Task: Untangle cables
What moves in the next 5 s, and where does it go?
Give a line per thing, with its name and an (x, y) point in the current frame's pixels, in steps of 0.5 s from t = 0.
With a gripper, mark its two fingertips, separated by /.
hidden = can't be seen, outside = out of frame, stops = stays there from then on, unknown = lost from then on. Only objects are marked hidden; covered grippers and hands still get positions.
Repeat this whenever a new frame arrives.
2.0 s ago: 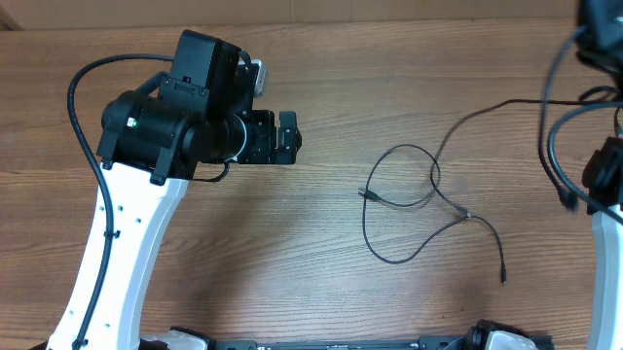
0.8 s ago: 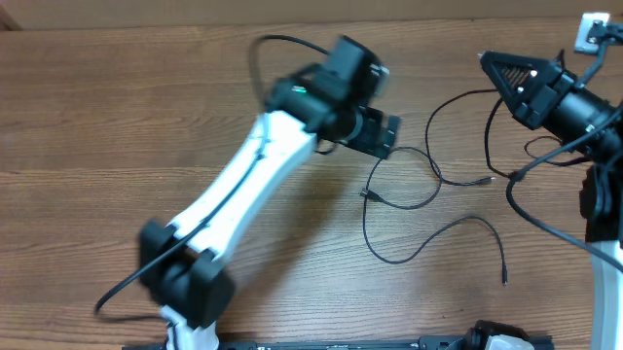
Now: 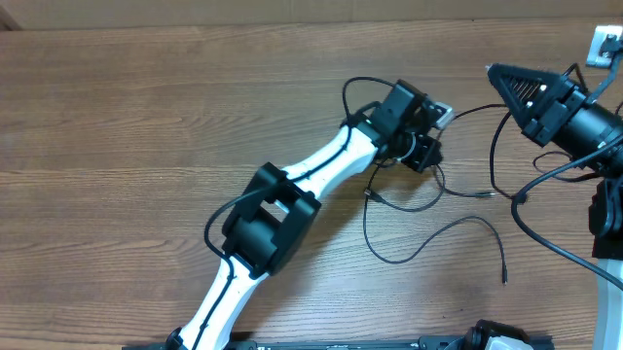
black USB cable: (471, 147) (424, 105) (408, 120) (399, 148) (390, 150) (382, 145) (373, 141) (374, 148) (375, 156) (454, 122) (534, 89)
robot's left gripper: (439, 157)/(440, 157) (338, 106)/(338, 106) (359, 136)/(359, 136) (376, 146)/(376, 145) (376, 143)/(377, 143) (363, 136)/(364, 136) (329, 125)/(329, 125) (347, 130)/(348, 130) (363, 137)/(363, 136) (328, 146)/(370, 125) (278, 129)/(328, 113)
robot's right gripper: (493, 72)/(493, 72) (476, 132)/(476, 132) (390, 152)/(390, 152) (380, 154)/(383, 152) (367, 163)/(376, 155) (371, 159)/(371, 159) (362, 164)/(362, 164) (359, 164)/(361, 162) (357, 162)/(359, 160) (381, 136)/(382, 136) (526, 35)/(526, 35)

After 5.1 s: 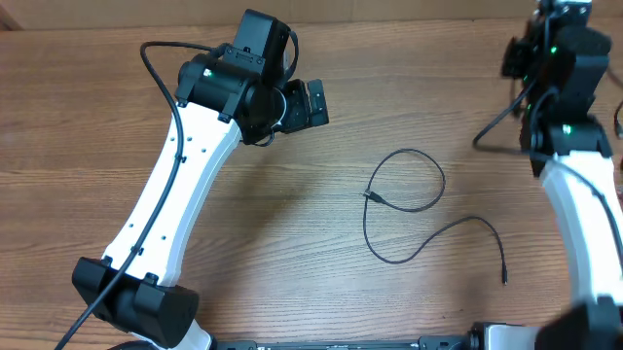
black USB cable: (550, 83) (573, 88) (570, 91) stops
robot's right gripper: (545, 21)/(546, 21) (549, 78)/(550, 79) (476, 39)/(520, 47) (495, 60)/(545, 80) (494, 157)/(545, 191) (475, 215)/(514, 259) (444, 254)/(478, 300) (444, 271)/(478, 319) stops

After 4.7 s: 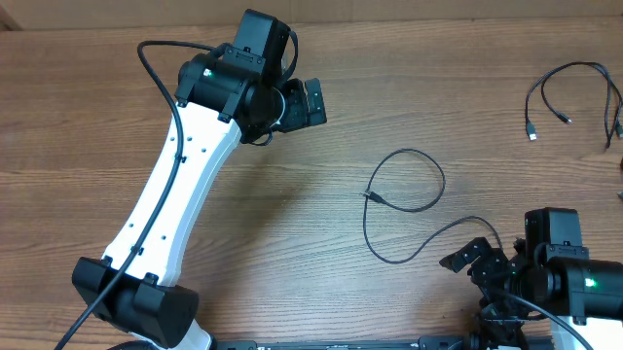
robot's left gripper: (272, 127)/(322, 112) (272, 127)/(322, 112) (272, 127)/(322, 112) (272, 127)/(322, 112) (272, 127)/(322, 112) (272, 127)/(322, 112) (272, 127)/(322, 112) (273, 129)/(323, 114) (254, 152)/(306, 143) (214, 163)/(274, 160) (175, 236)/(235, 223)

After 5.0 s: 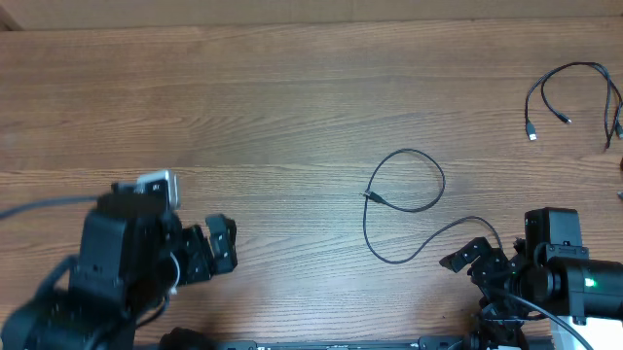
robot's left gripper: (175, 236)/(235, 223) (197, 266)/(247, 246) (207, 247)/(255, 227) (236, 224)/(279, 208) (302, 204)/(349, 205) (340, 221)/(368, 221) (355, 240)/(373, 243) (359, 243)/(359, 243) (334, 217)/(334, 217) (308, 205)/(309, 205) (304, 199)/(304, 199)

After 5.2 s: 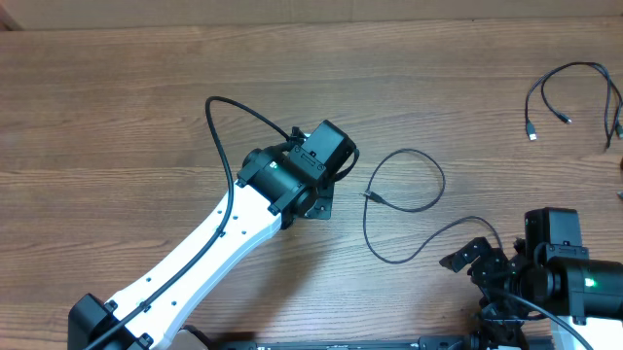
robot's left gripper: (304, 199)/(304, 199) (298, 206)/(298, 206) (306, 203)/(306, 203) (300, 201)/(301, 201) (282, 188)/(316, 192) (190, 185)/(245, 169) (133, 218)/(187, 186) (141, 214)/(194, 185) (148, 211)/(200, 186) (154, 208)/(205, 184) (133, 219)/(186, 183)
robot's right gripper: (446, 267)/(479, 314) (446, 267)/(479, 314) (446, 267)/(479, 314) (447, 250)/(478, 294) (451, 224)/(481, 266) (452, 195)/(487, 231) (425, 207)/(452, 234) (437, 219)/(462, 259) stops

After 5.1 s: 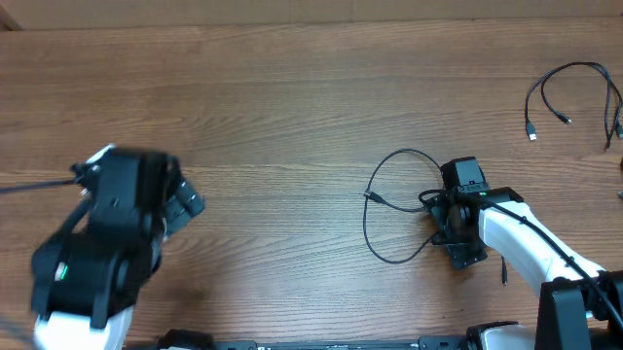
thin looped black cable: (426, 212) (426, 209) (426, 209) (426, 209) (426, 208) (428, 195) (456, 140) (466, 93) (455, 68) (454, 66) (458, 76)
robot's left gripper: (126, 227)/(179, 189) (110, 259)/(165, 218) (110, 259)/(165, 218) (114, 258)/(169, 218) stops
robot's right gripper: (438, 214)/(458, 256) (436, 201)/(458, 241) (438, 215)/(461, 255) (425, 195)/(450, 232) (430, 190)/(456, 226) (441, 201)/(444, 204) (442, 142)/(442, 142) (500, 50)/(500, 50) (455, 44)/(455, 44) (472, 49)/(495, 63) (476, 49)/(523, 73)

